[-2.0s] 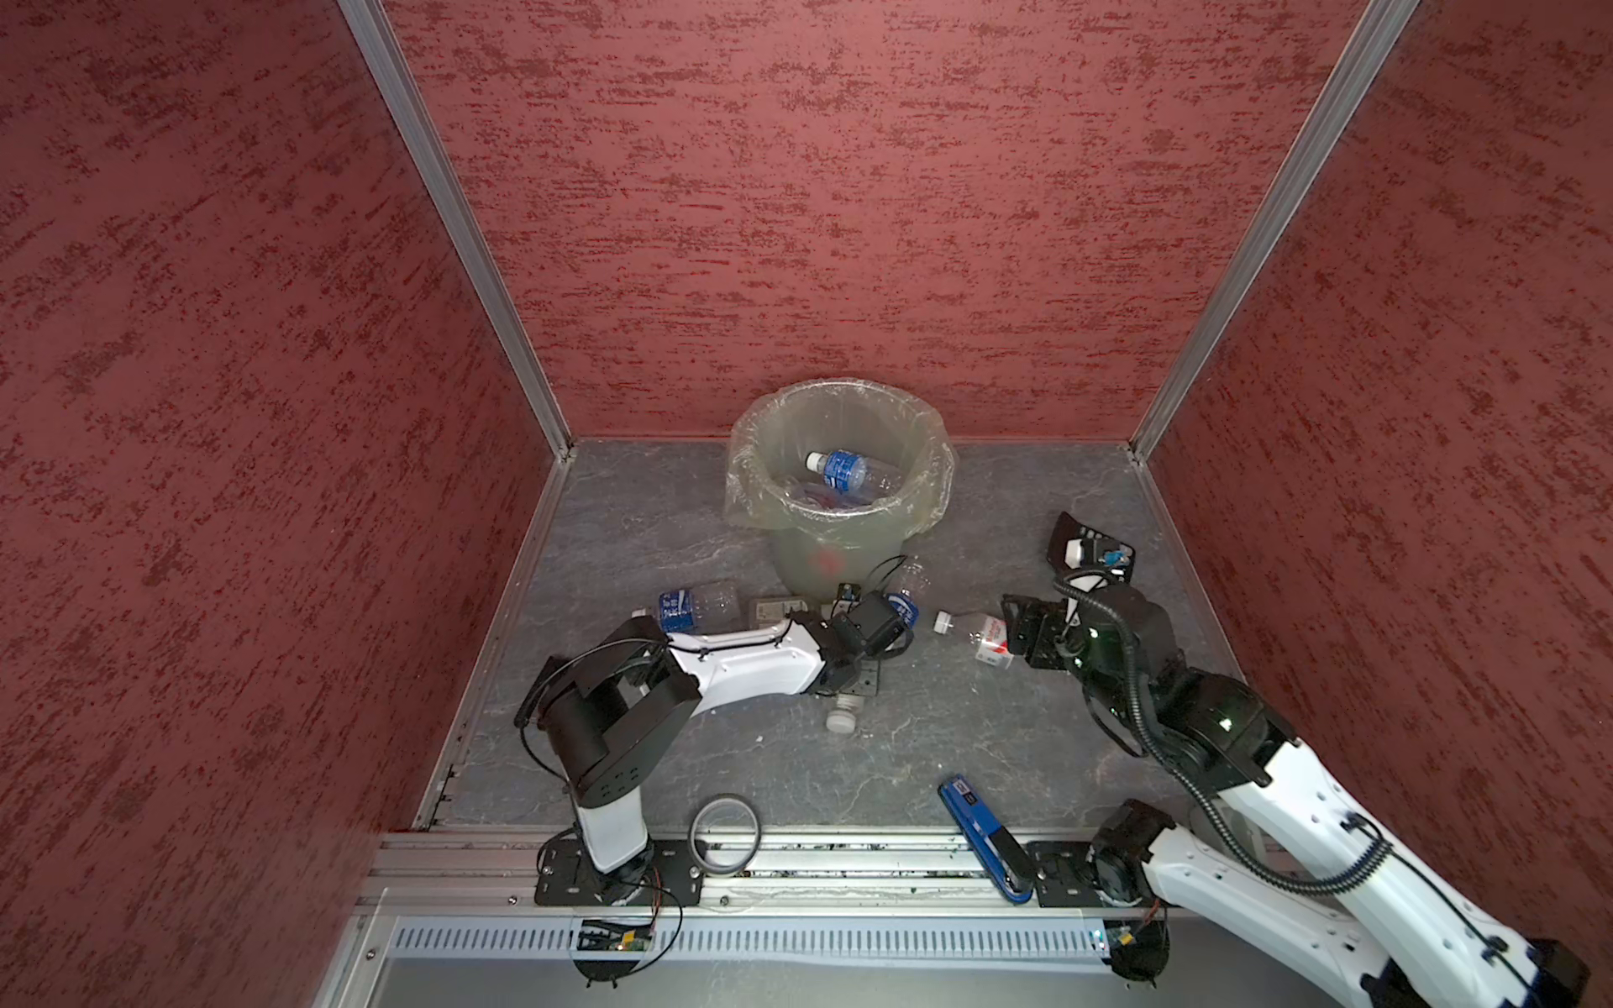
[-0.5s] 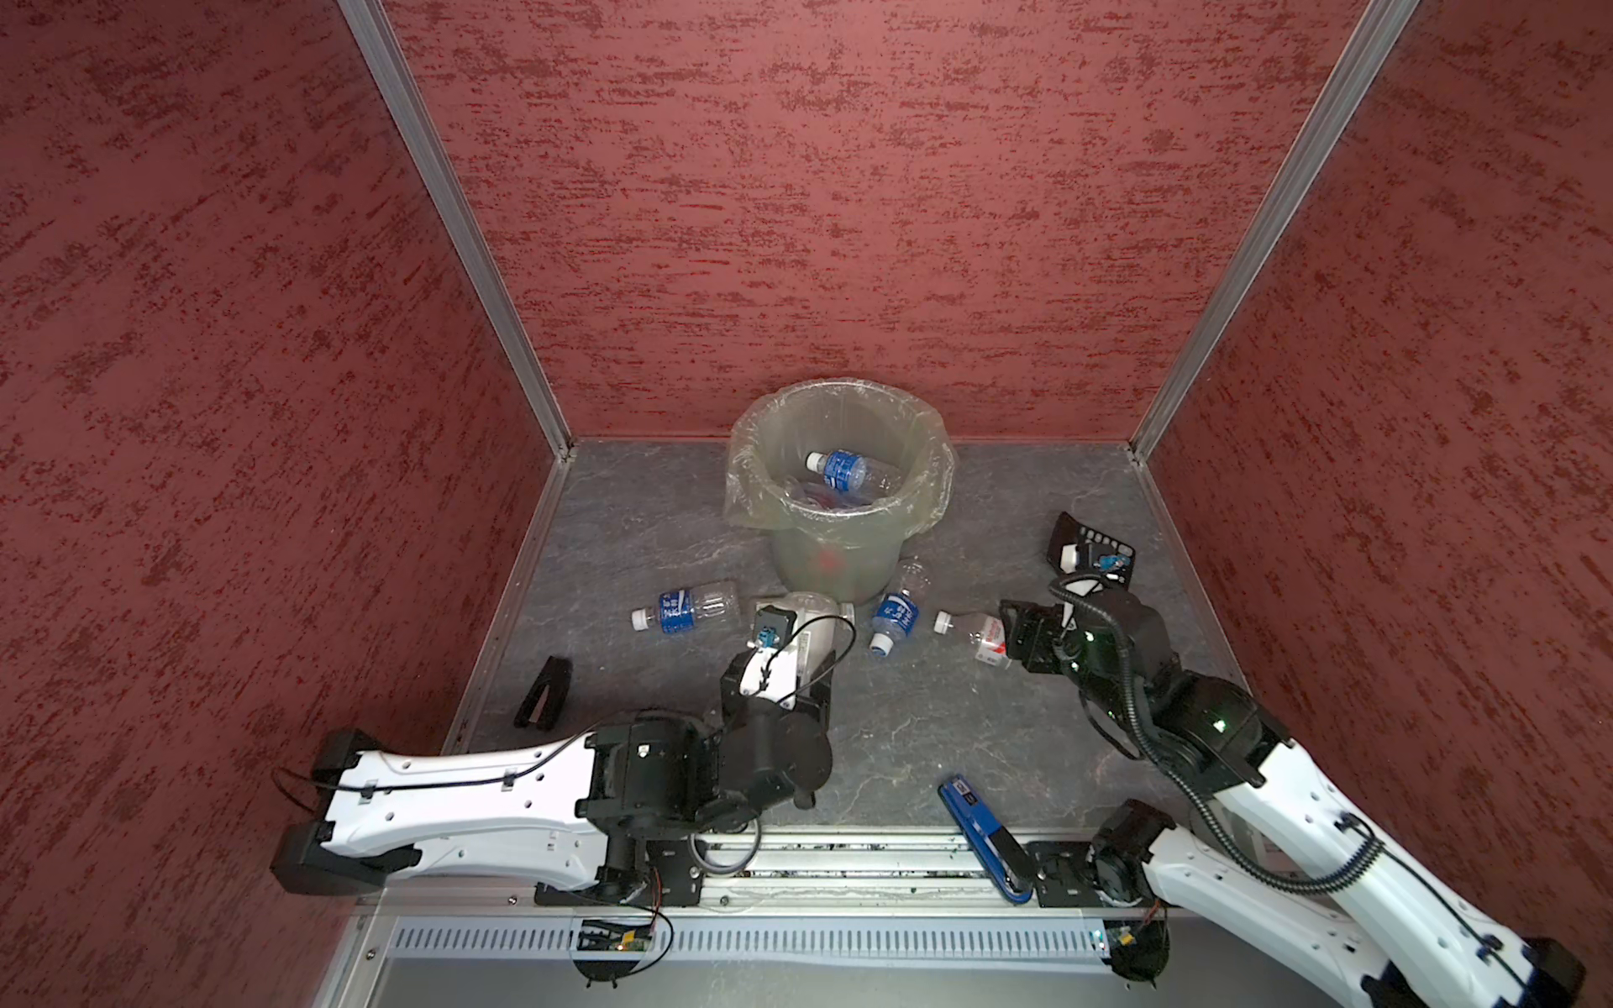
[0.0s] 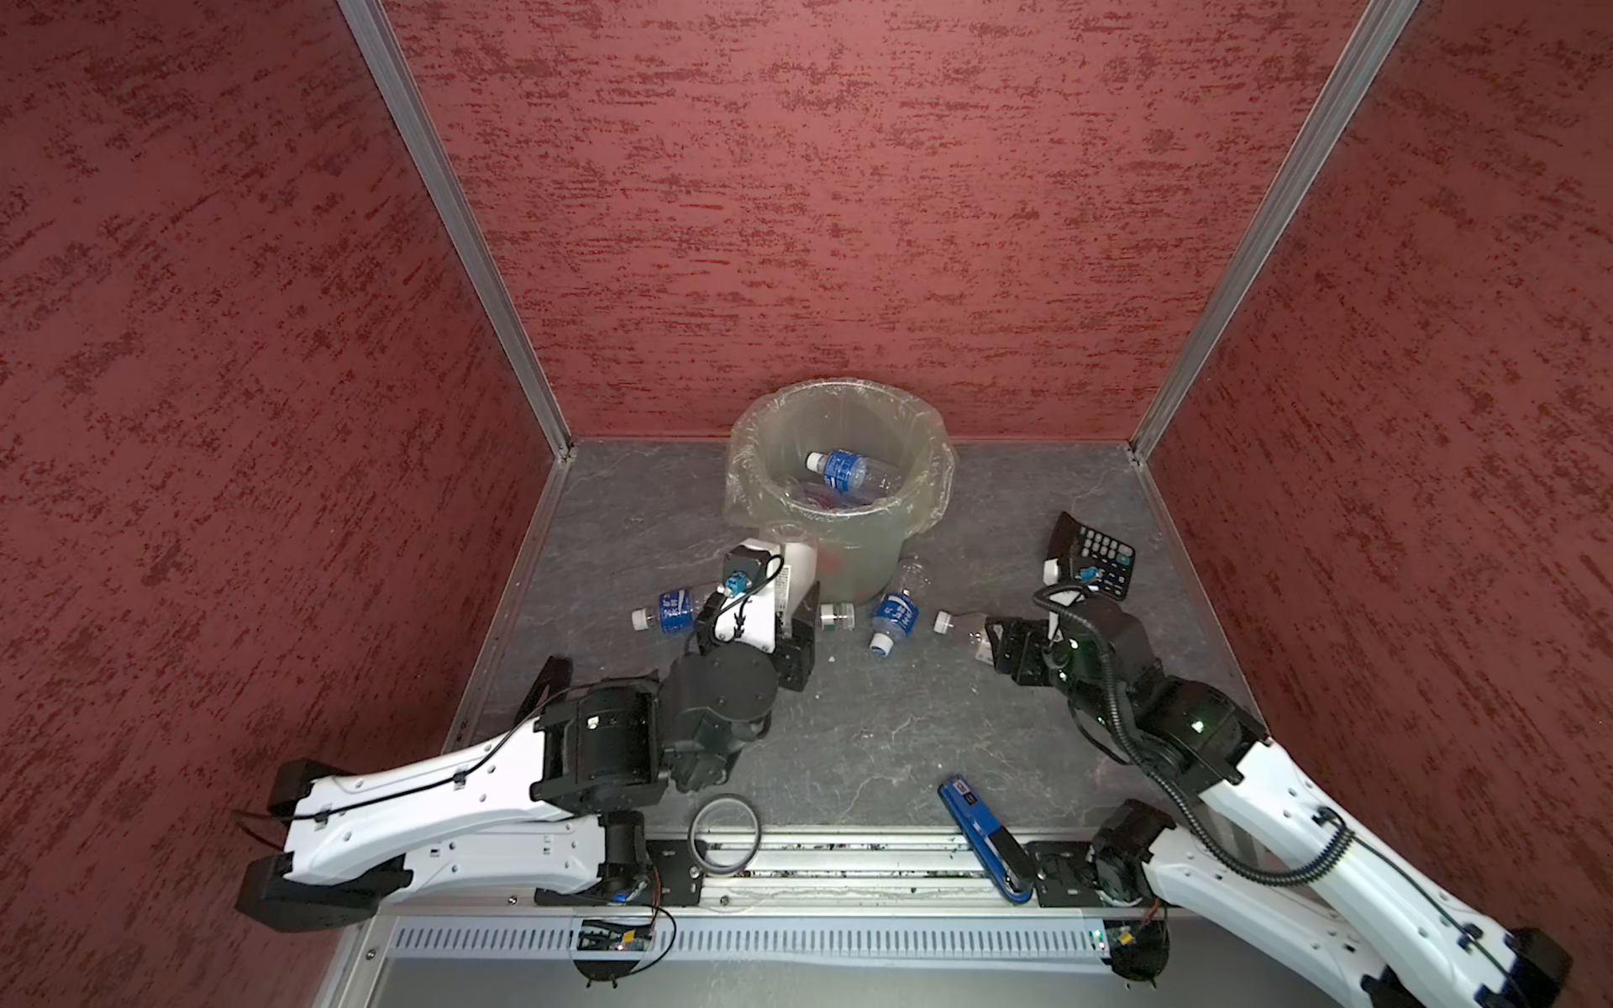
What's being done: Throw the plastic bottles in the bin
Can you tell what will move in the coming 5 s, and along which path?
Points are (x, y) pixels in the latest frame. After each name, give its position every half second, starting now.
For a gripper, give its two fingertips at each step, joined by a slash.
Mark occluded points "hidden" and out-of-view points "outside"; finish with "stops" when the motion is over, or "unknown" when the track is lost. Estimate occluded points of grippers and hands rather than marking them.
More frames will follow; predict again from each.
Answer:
clear bottle with white label: (791, 605) (802, 529) (839, 474) (822, 499) stops
clear bottle with red label: (993, 640) (993, 640) (993, 640) (993, 640) (993, 640) (996, 640) (1010, 642) (993, 654) (996, 653) (1004, 640) (1024, 597)
robot's left gripper: (767, 574)/(817, 587) (775, 507)/(825, 519) (808, 382)/(880, 390) (776, 362)/(854, 372) (739, 490)/(809, 499) (712, 592)/(777, 597) (711, 623)/(770, 625) (714, 623)/(769, 621) (720, 624)/(773, 621) (722, 646)/(776, 643) (721, 662)/(778, 658)
robot's right gripper: (987, 623)/(1037, 625) (978, 637)/(1028, 639) (983, 636)/(1033, 639) (980, 637)/(1035, 640) (972, 623)/(1039, 628) (986, 632)/(1052, 628) (975, 649)/(1038, 639) (964, 655)/(1023, 643) (965, 661)/(1008, 655) (977, 648)/(1009, 647) (1004, 601)/(1036, 603)

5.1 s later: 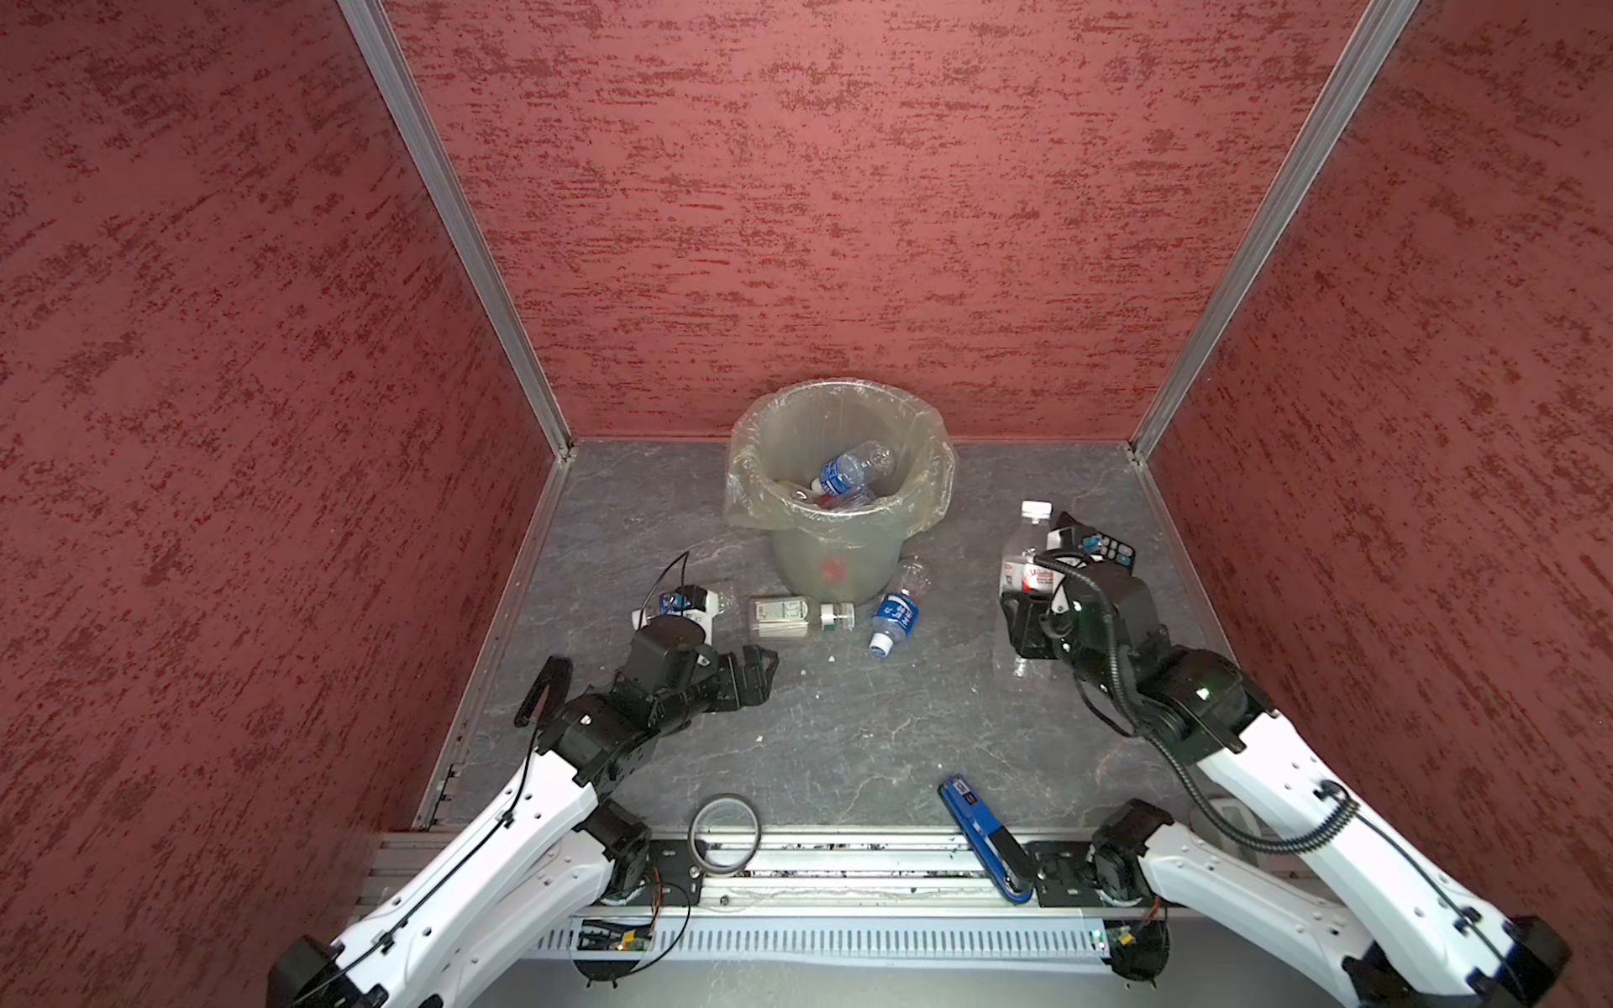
clear bottle with red label: (1028, 587) (995, 571) (972, 494) (873, 459) (817, 466) (824, 481) stops
clear bottle with blue label: (688, 607) (688, 607) (688, 607) (688, 607) (688, 607) (688, 607) (688, 608) (690, 609) (696, 617) (704, 631) (708, 640)
robot's left gripper: (719, 664)/(777, 659) (715, 672)/(775, 664) (713, 677)/(773, 668) (714, 665)/(774, 655) (707, 664)/(768, 654) (683, 629)/(746, 611) (649, 605)/(703, 573) (651, 589)/(700, 557) (659, 603)/(707, 572) (668, 611)/(717, 580) (671, 640)/(720, 608)
robot's right gripper: (1003, 599)/(1034, 600) (969, 587)/(999, 578) (944, 513)/(978, 503) (849, 320)/(921, 317) (918, 295)/(998, 292) (948, 434)/(1020, 430) (965, 505)/(1033, 503) (964, 533)/(1030, 531) (969, 550)/(1034, 549) stops

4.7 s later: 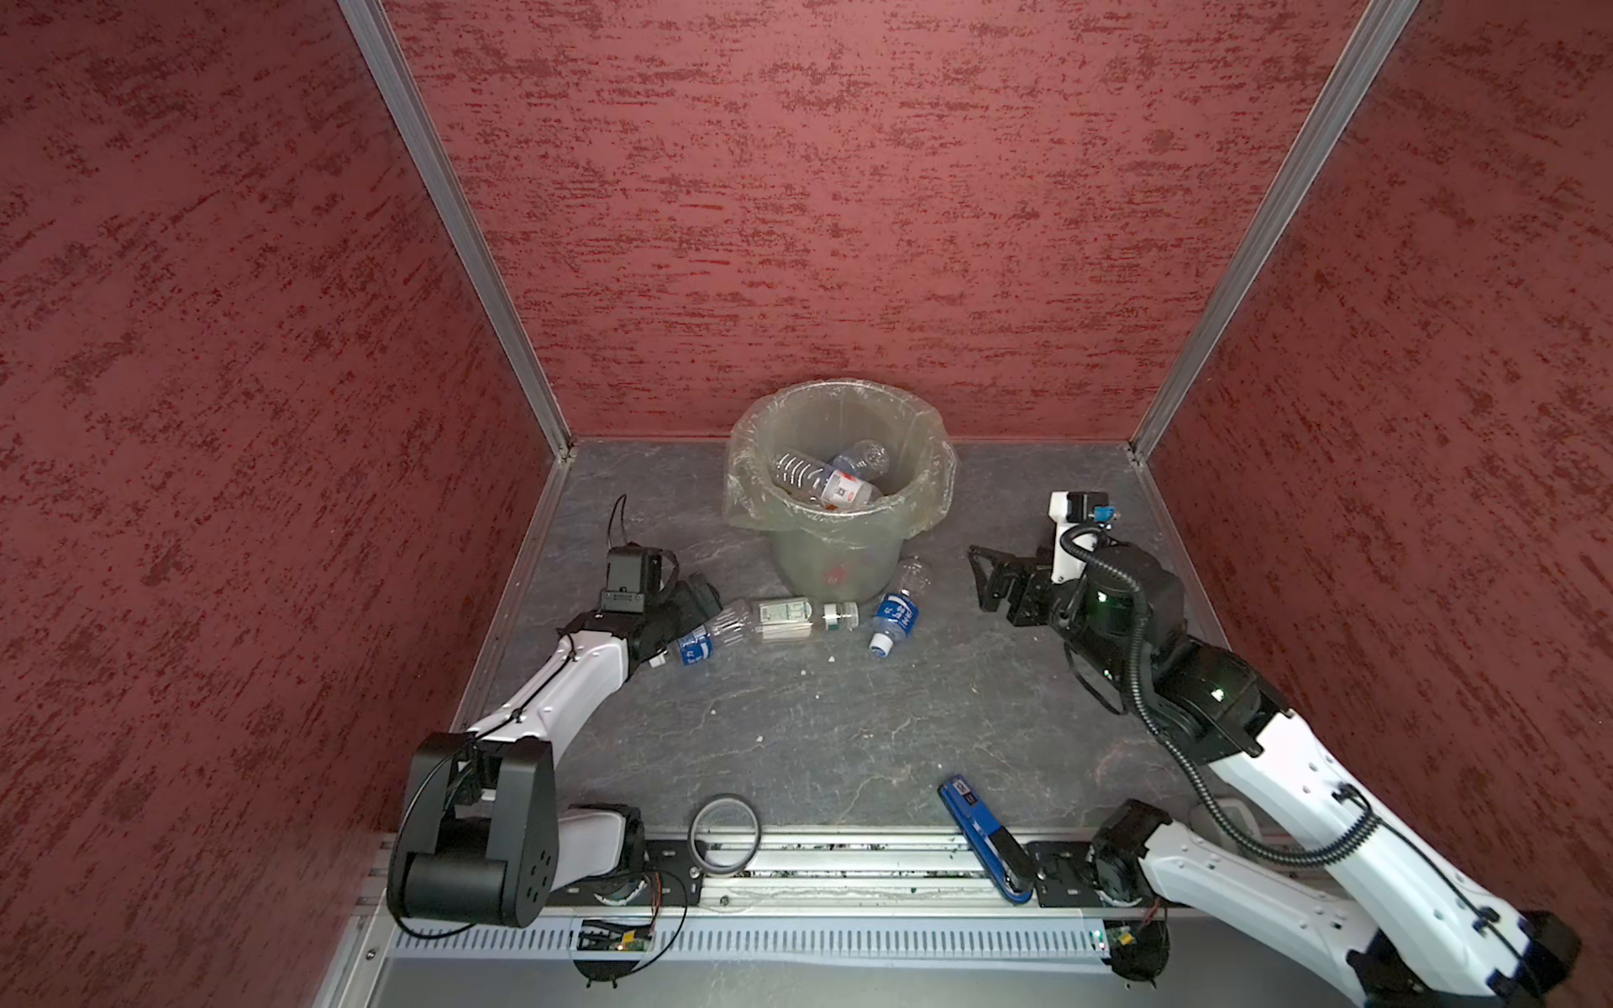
clear bottle with blue label: (706, 638) (711, 641) (716, 645) (723, 638) (719, 638) (715, 633) (714, 630) (716, 630) (717, 628) (718, 624) (752, 634)
robot's left gripper: (667, 625)/(716, 594) (678, 648)/(726, 617) (684, 649)/(735, 621) (692, 638)/(749, 622) (687, 647)/(740, 633) (683, 634)/(736, 618) (691, 622)/(736, 608) (699, 621)/(734, 610) (698, 625)/(731, 612) (697, 606)/(731, 600) (734, 608)/(776, 617)
robot's right gripper: (972, 550)/(1036, 550) (971, 551)/(1036, 551) (976, 551)/(1039, 551) (977, 554)/(1040, 555) (978, 555)/(1039, 555) (979, 557)/(1039, 558) (977, 558)/(1037, 558) (977, 558)/(1036, 558) (978, 563)/(1036, 564) (985, 572)/(1042, 573) (989, 589)/(1045, 592)

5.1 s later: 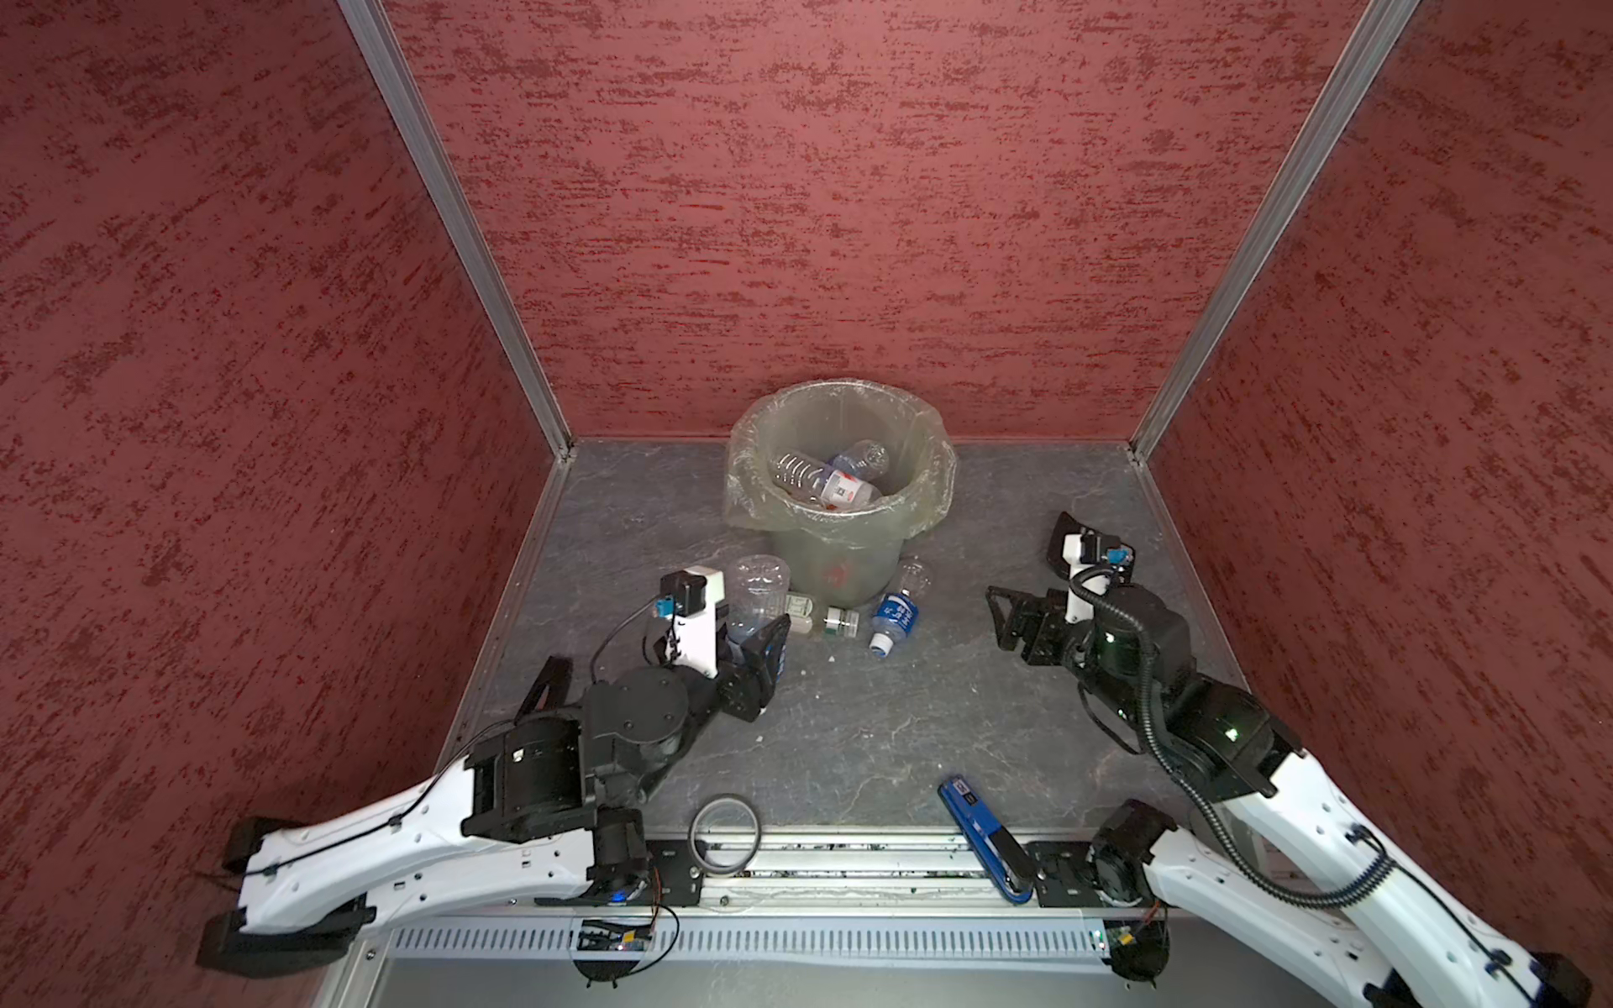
clear bottle with blue label: (756, 635) (794, 535) (804, 412) (829, 440) (839, 450) stops
clear bottle with blue label: (897, 607) (897, 607) (897, 607) (897, 607) (897, 607) (897, 607) (897, 607) (897, 607) (897, 607) (900, 607) (935, 607)
robot's left gripper: (746, 606)/(789, 619) (763, 521)/(815, 536) (786, 356)/(854, 357) (762, 356)/(836, 360) (734, 454)/(804, 458) (707, 539)/(775, 542) (710, 599)/(773, 598) (725, 639)/(785, 637) (728, 646)/(787, 645) stops
robot's right gripper: (989, 591)/(1045, 594) (992, 594)/(1049, 596) (995, 595)/(1053, 598) (988, 597)/(1048, 601) (962, 590)/(1023, 596) (947, 584)/(1006, 590) (926, 588)/(982, 598) (890, 598)/(943, 610) (886, 601)/(939, 613) (891, 601)/(944, 611) (926, 606)/(982, 613)

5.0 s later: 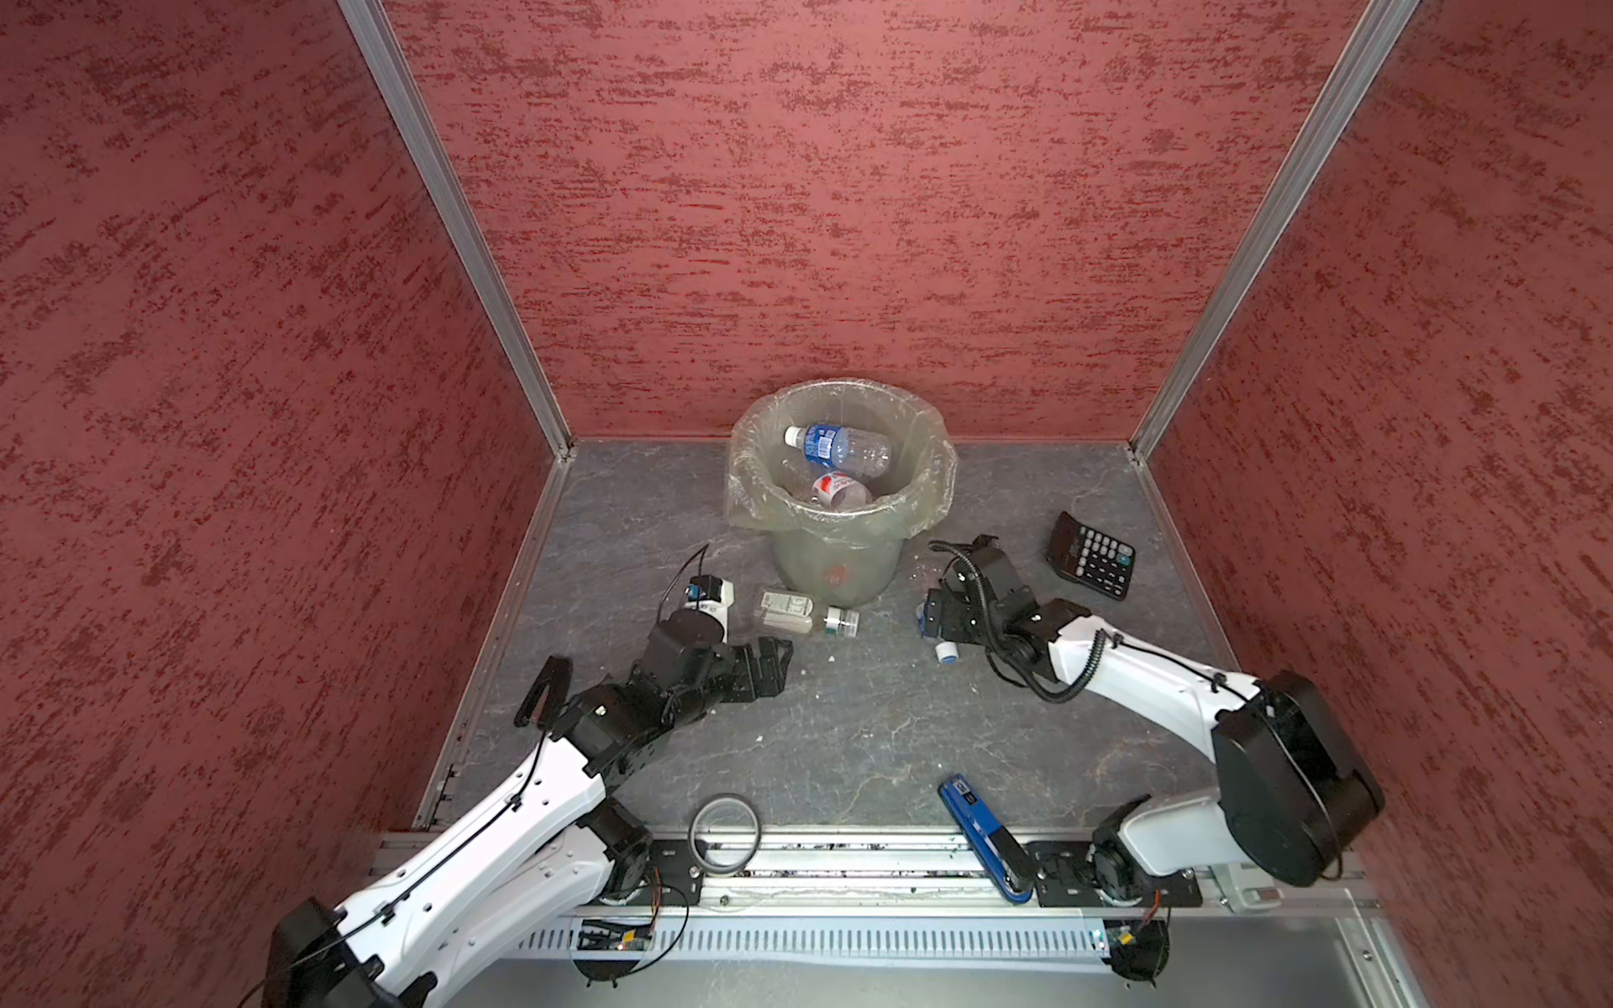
clear bottle with blue label: (935, 607) (935, 607) (935, 607) (955, 628) (962, 636) (960, 637) (982, 615) (1006, 595) (1017, 555) (948, 486) (821, 468)
robot's right gripper: (927, 608)/(983, 615) (918, 602)/(964, 599) (922, 598)/(959, 592) (944, 611)/(976, 608) (946, 624)/(990, 620) (945, 619)/(983, 616) (955, 612)/(988, 610) (984, 572)/(1019, 570) (1016, 557)/(1048, 549) (895, 367)/(948, 365) (885, 330)/(955, 331)

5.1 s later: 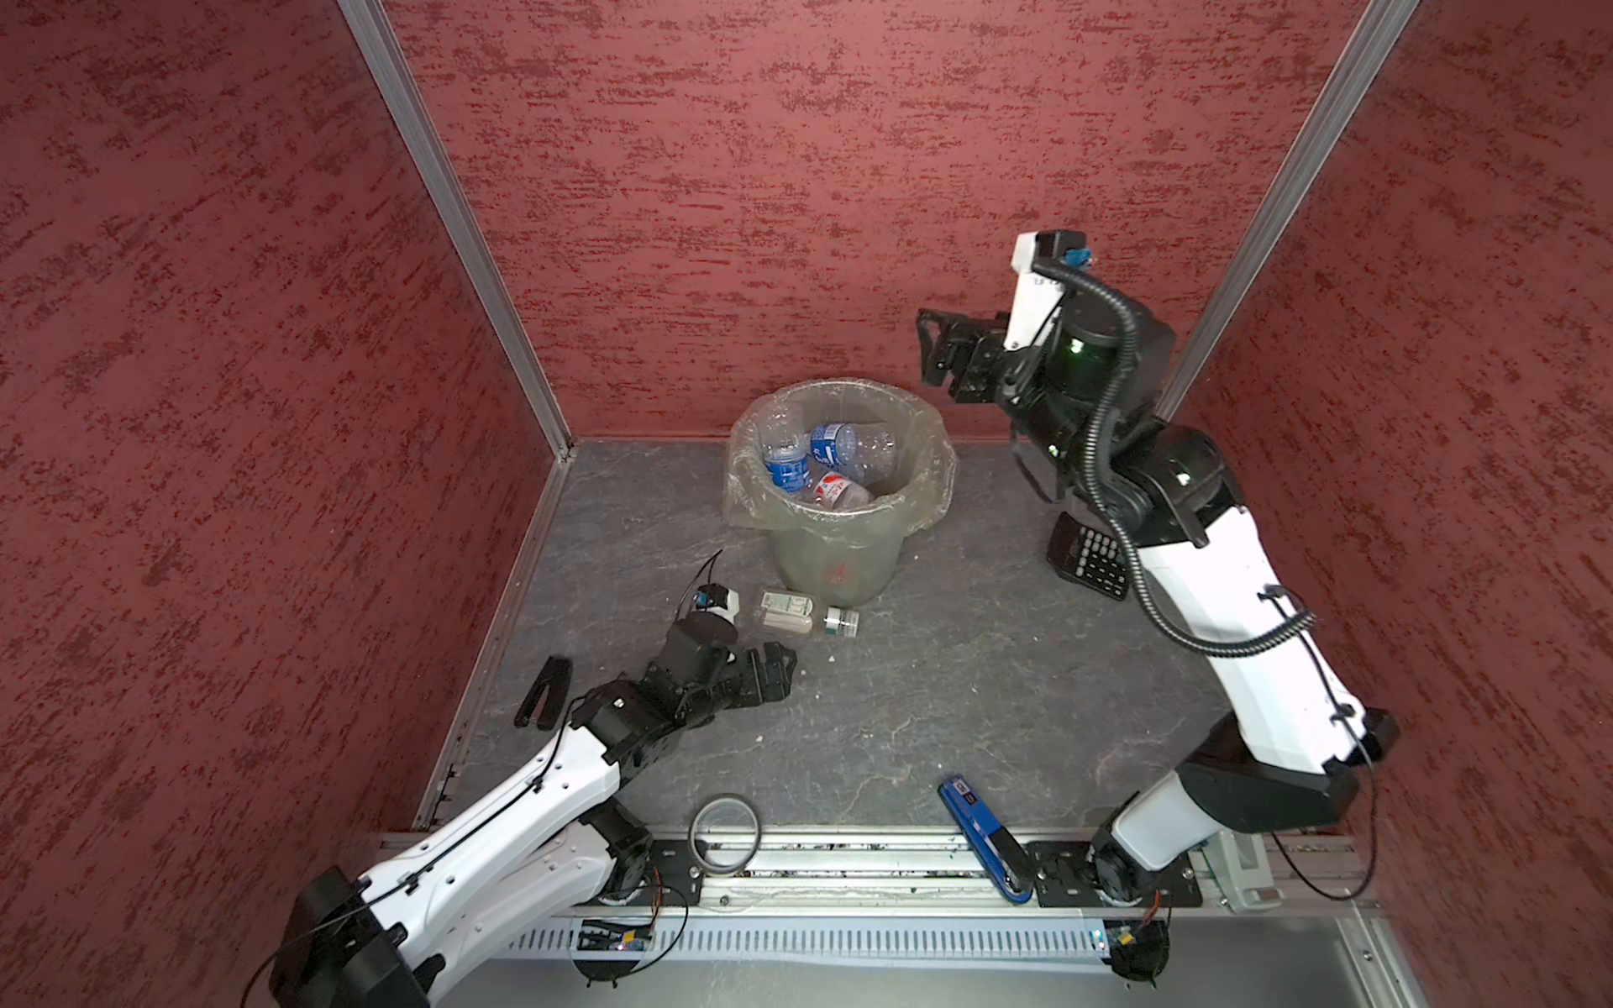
robot's left gripper: (736, 665)/(794, 658) (745, 660)/(802, 644) (756, 642)/(807, 618) (751, 631)/(797, 600) (747, 623)/(791, 589) (742, 631)/(785, 596) (731, 636)/(773, 600) (737, 629)/(781, 596) (745, 629)/(789, 597) (747, 626)/(792, 595) (741, 611)/(793, 591)
robot's right gripper: (925, 314)/(998, 317) (938, 423)/(1007, 419) (934, 552)/(983, 545) (900, 609)/(938, 607) (868, 610)/(902, 612) (838, 599)/(867, 600) (813, 625)/(840, 621) (810, 616)/(840, 606) (824, 628)/(857, 624) (803, 644)/(832, 638) (776, 651)/(802, 645)

